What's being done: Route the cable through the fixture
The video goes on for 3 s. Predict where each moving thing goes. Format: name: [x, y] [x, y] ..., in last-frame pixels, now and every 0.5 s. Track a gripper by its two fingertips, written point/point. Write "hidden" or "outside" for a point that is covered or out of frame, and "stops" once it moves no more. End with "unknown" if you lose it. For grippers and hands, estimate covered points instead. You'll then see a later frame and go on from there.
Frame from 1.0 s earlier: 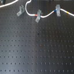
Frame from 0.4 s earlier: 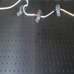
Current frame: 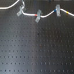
white cable with colored bands: [33, 15] [33, 15] [33, 17] [33, 17] [33, 18] [33, 17] [33, 17]
robot gripper: [22, 3]/[24, 2] [22, 3]/[23, 3] [21, 3]/[22, 3] [19, 3]/[21, 3] [19, 3]/[20, 3] [20, 4]/[21, 4] [20, 5]/[21, 4]

